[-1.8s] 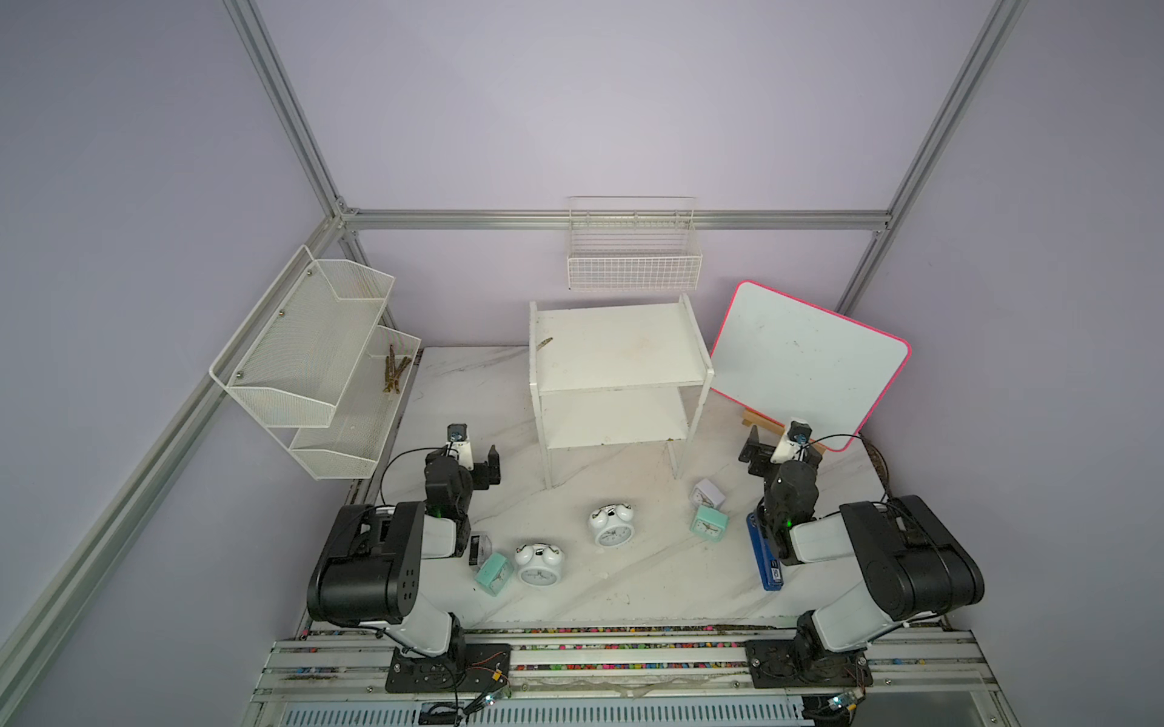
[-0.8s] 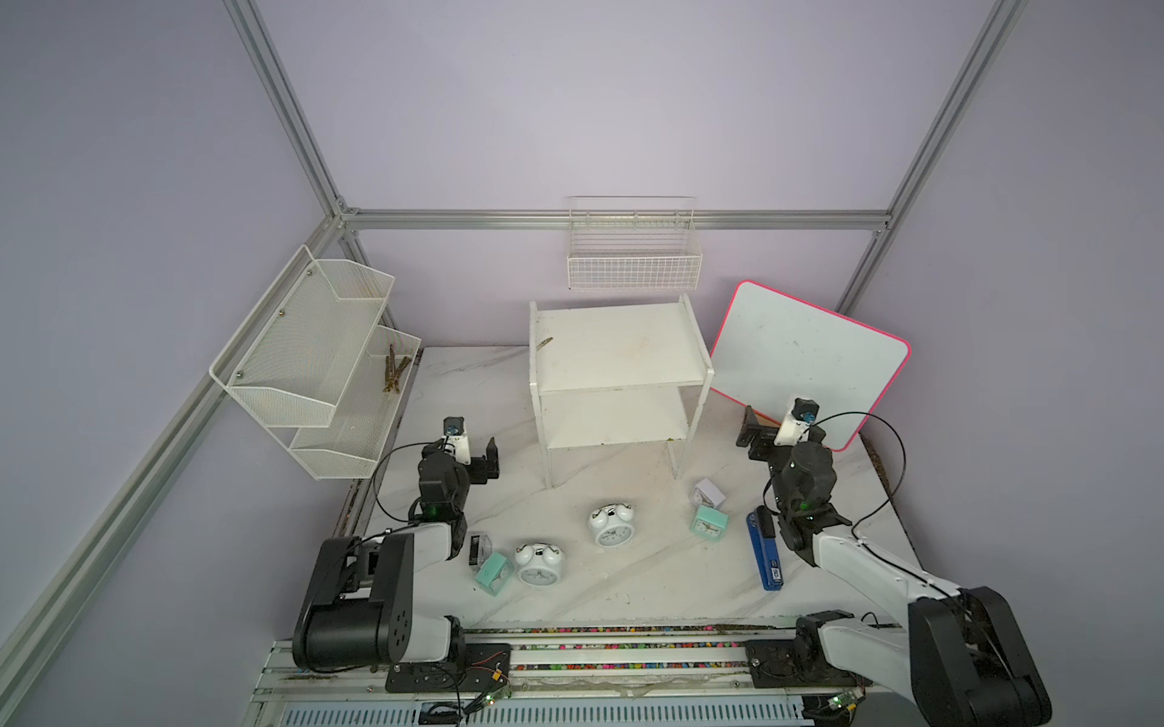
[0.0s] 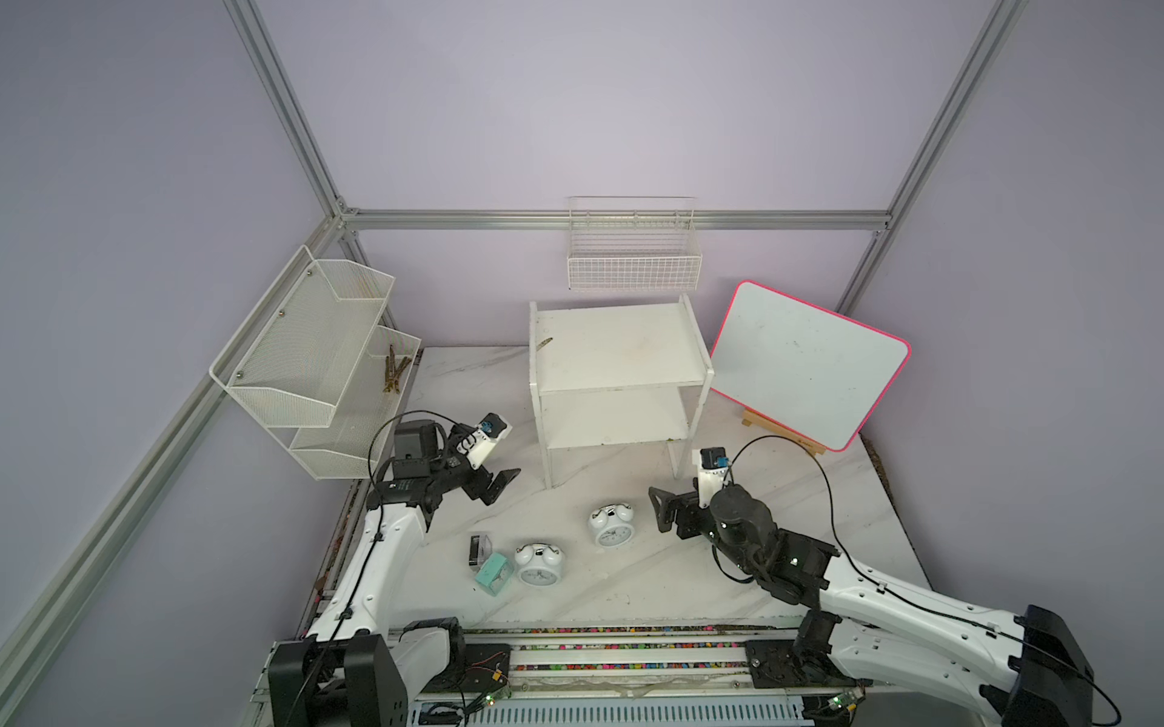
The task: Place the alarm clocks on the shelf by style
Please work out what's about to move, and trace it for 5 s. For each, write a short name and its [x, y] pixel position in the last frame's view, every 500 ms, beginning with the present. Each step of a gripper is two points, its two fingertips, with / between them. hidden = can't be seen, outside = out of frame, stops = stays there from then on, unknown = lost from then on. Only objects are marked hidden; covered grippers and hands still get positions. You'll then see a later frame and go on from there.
white twin-bell alarm clock: [538, 563] [538, 563] [538, 563] [538, 563] [540, 559] [549, 540] [563, 514] [569, 511] [568, 512] [573, 517] [577, 489]
robot's left gripper: [487, 435]/[518, 470] [512, 488]/[524, 539] [539, 523]/[536, 579] [542, 534]/[539, 582] [544, 544]/[542, 572] [549, 528]/[552, 551] [552, 494]/[564, 512] [559, 503]/[572, 519] [561, 506]/[574, 522] [555, 498]/[576, 527] [527, 458]/[560, 497]
robot's right gripper: [650, 490]/[693, 481] [585, 545]/[629, 523] [578, 561]/[623, 540] [581, 565]/[626, 544] [587, 561]/[633, 543] [582, 562]/[629, 543] [554, 564]/[600, 535] [546, 536]/[592, 512] [546, 527]/[586, 505] [550, 533]/[587, 509] [563, 504]/[602, 482]

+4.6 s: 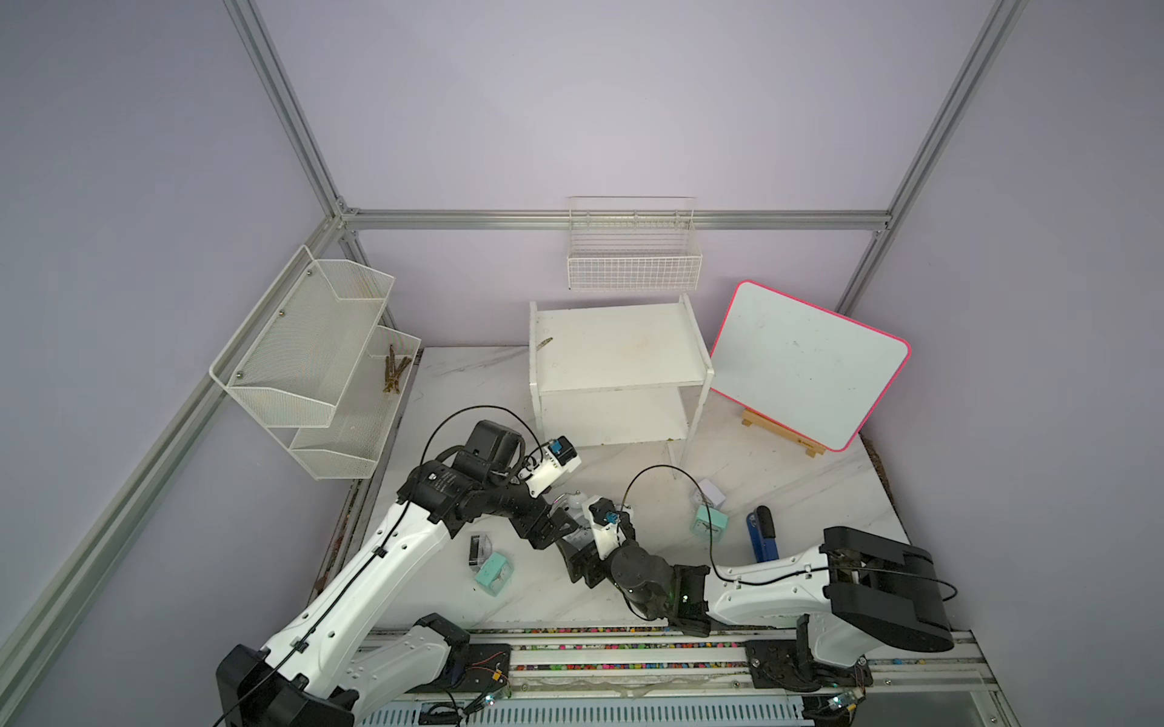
white twin-bell alarm clock: [575, 520] [578, 478] [577, 433] [569, 418] [572, 413] [578, 411] stops
robot's left gripper: [550, 489]/[576, 526] [515, 451]/[551, 486] [490, 449]/[529, 470] [491, 454]/[530, 474] [491, 454]/[530, 474] [493, 456]/[532, 476] [494, 455]/[532, 476] [501, 455]/[536, 478] [550, 478]/[575, 517] [589, 488]/[607, 534] [604, 491]/[618, 530]
robot's right gripper: [557, 535]/[593, 509] [558, 486]/[599, 468] [554, 437]/[597, 430] [547, 423]/[590, 420] [555, 412]/[597, 414] [559, 405]/[600, 411] [557, 406]/[600, 411] [559, 419]/[607, 420] [582, 450]/[631, 443] [617, 507]/[660, 493] [630, 524]/[672, 511]

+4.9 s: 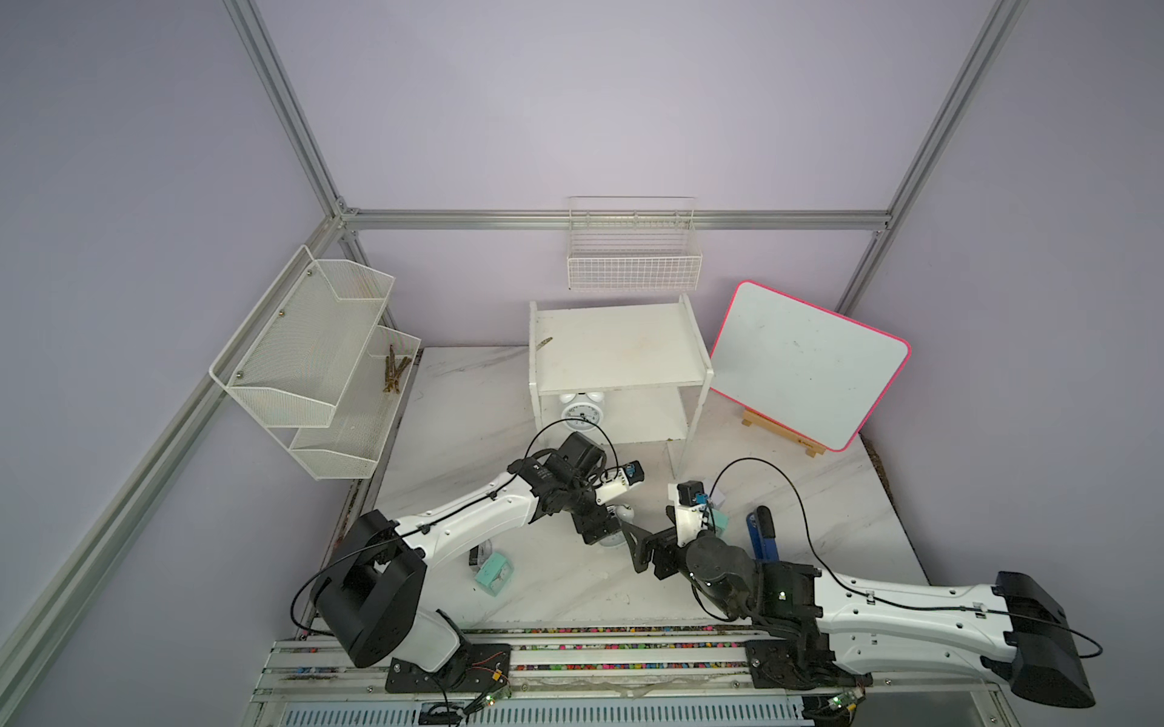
white twin-bell alarm clock: [611, 525] [611, 525] [610, 526] [610, 524] [611, 524] [611, 526] [611, 523] [627, 508] [647, 481] [647, 451] [646, 422]
robot's left gripper: [603, 488]/[619, 529] [605, 497]/[618, 530] [606, 509]/[614, 531] [606, 507]/[615, 528] [604, 513]/[614, 533] [605, 511]/[615, 531] [604, 509]/[615, 530] [591, 488]/[612, 522] [564, 487]/[586, 525] [559, 498]/[580, 537] [557, 501]/[578, 540]
robot's right gripper: [624, 524]/[666, 509] [650, 525]/[693, 516] [644, 532]/[686, 522] [617, 543]/[655, 526] [592, 546]/[633, 526] [590, 541]/[630, 524] [590, 538]/[629, 523] [602, 533]/[640, 520] [628, 492]/[667, 484] [622, 458]/[662, 449] [618, 426]/[658, 424]

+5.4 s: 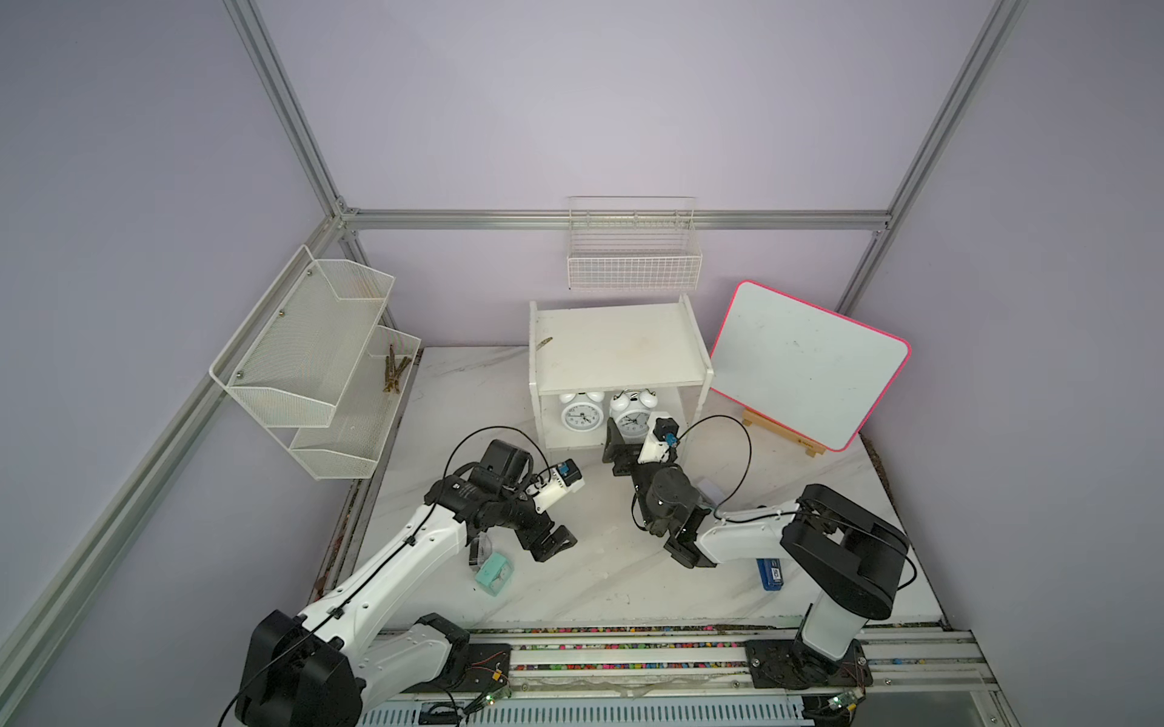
robot's left gripper: [552, 502]/[574, 542] [547, 503]/[570, 543] [546, 502]/[569, 542] [546, 501]/[569, 541] [546, 502]/[569, 541] [546, 506]/[567, 547] [531, 508]/[539, 559] [509, 533]/[491, 587] [502, 553]/[479, 605] [503, 556]/[483, 600] [499, 563]/[485, 595]
robot's right gripper: [610, 419]/[650, 418] [611, 405]/[650, 407] [611, 404]/[650, 407] [615, 408]/[654, 410] [615, 409]/[660, 412] [625, 418]/[671, 416] [603, 493]/[641, 472] [593, 536]/[627, 507] [588, 544]/[621, 515] stops

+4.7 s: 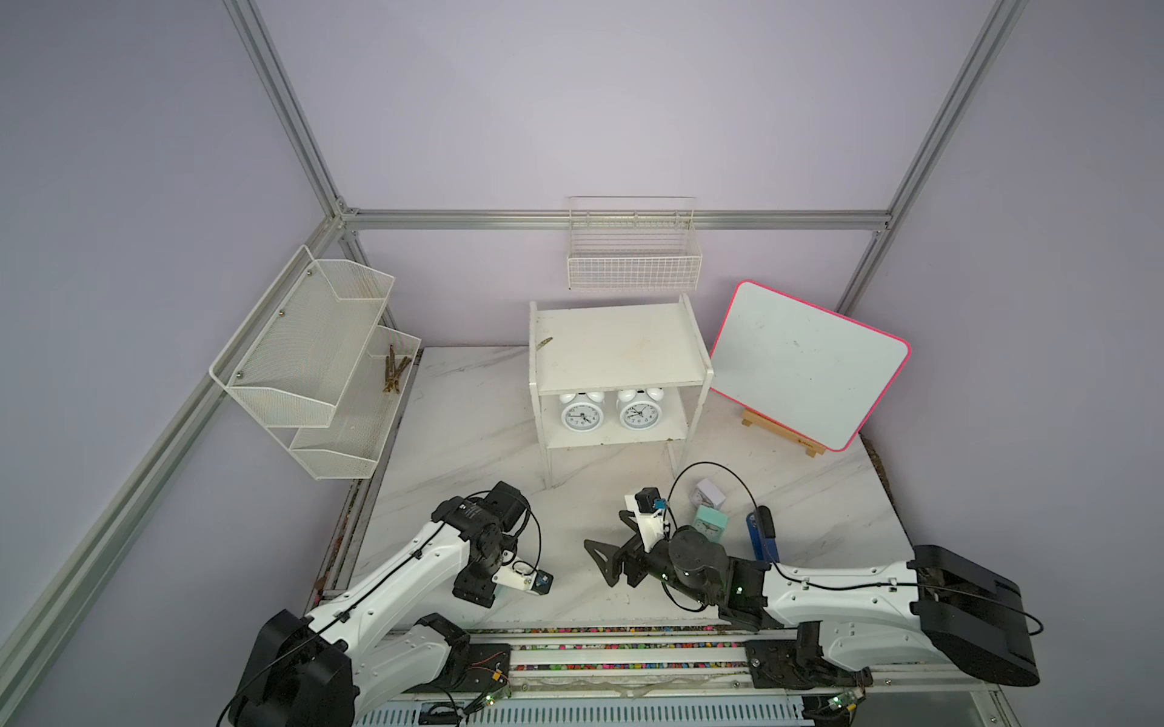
teal square alarm clock: hidden hidden [527, 550] [551, 534] [545, 540] [540, 545] hidden [544, 540] stops
robot's left gripper: [501, 560]/[483, 599] [504, 558]/[490, 590] [537, 526]/[524, 558] [554, 515]/[542, 548] [553, 523]/[541, 556] [545, 531]/[531, 561] [555, 522]/[537, 556] [558, 513]/[540, 558] [515, 469]/[528, 518] [502, 441]/[535, 470] [496, 440]/[533, 466]
robot's right gripper: [585, 544]/[619, 515] [588, 546]/[622, 517] [587, 563]/[616, 524] [571, 578]/[590, 532] [560, 575]/[576, 532] [592, 573]/[612, 530] [598, 573]/[621, 533] [584, 569]/[610, 527] [544, 562]/[573, 523] [525, 554]/[555, 516] [529, 552]/[550, 523]

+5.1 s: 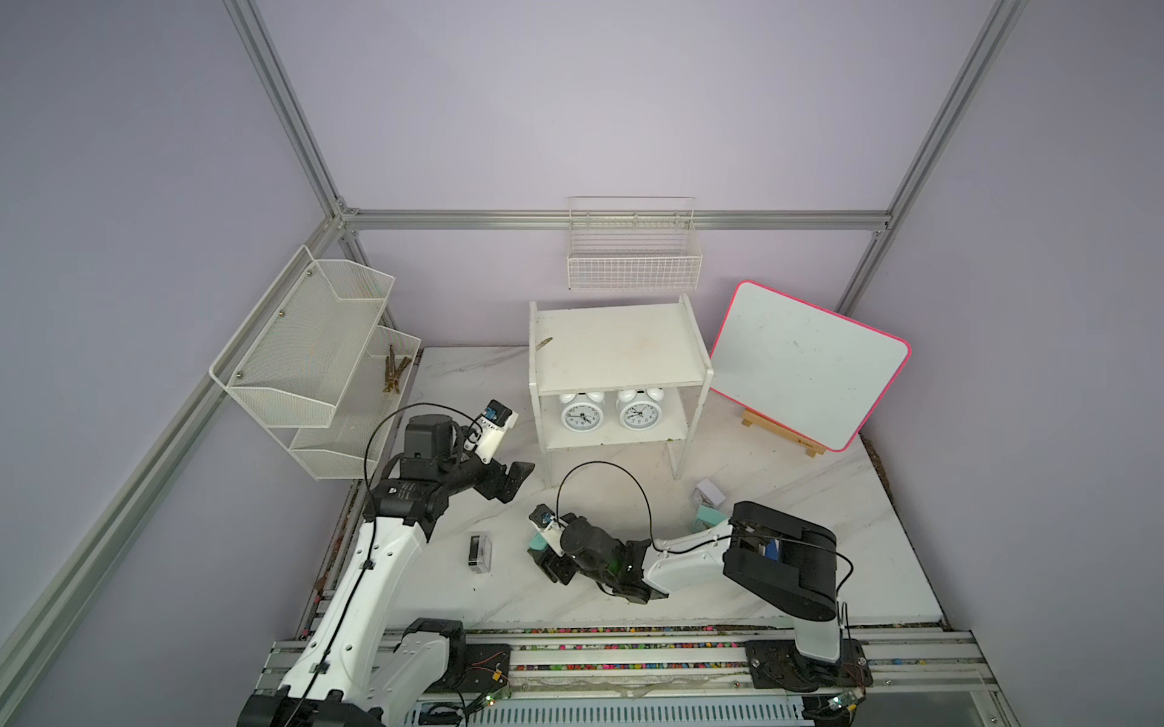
teal square alarm clock: [546, 540] [544, 514] [555, 404] [558, 345] hidden hidden hidden [567, 340] stops
robot's left gripper: [496, 439]/[533, 465] [497, 438]/[533, 465] [499, 438]/[535, 465] [501, 439]/[537, 466] [501, 439]/[537, 467] [502, 445]/[537, 473] [502, 445]/[537, 473] [502, 445]/[537, 474] [504, 447]/[539, 476] [515, 454]/[546, 486] [544, 482]/[564, 524]
robot's right gripper: [530, 551]/[550, 524] [528, 521]/[551, 496] [530, 412]/[567, 396] [533, 331]/[575, 325] [543, 334]/[581, 330] [546, 335]/[583, 331] [539, 336]/[589, 330] [556, 342]/[616, 331] [622, 437]/[674, 423] [649, 501]/[696, 498] [673, 502]/[719, 518]

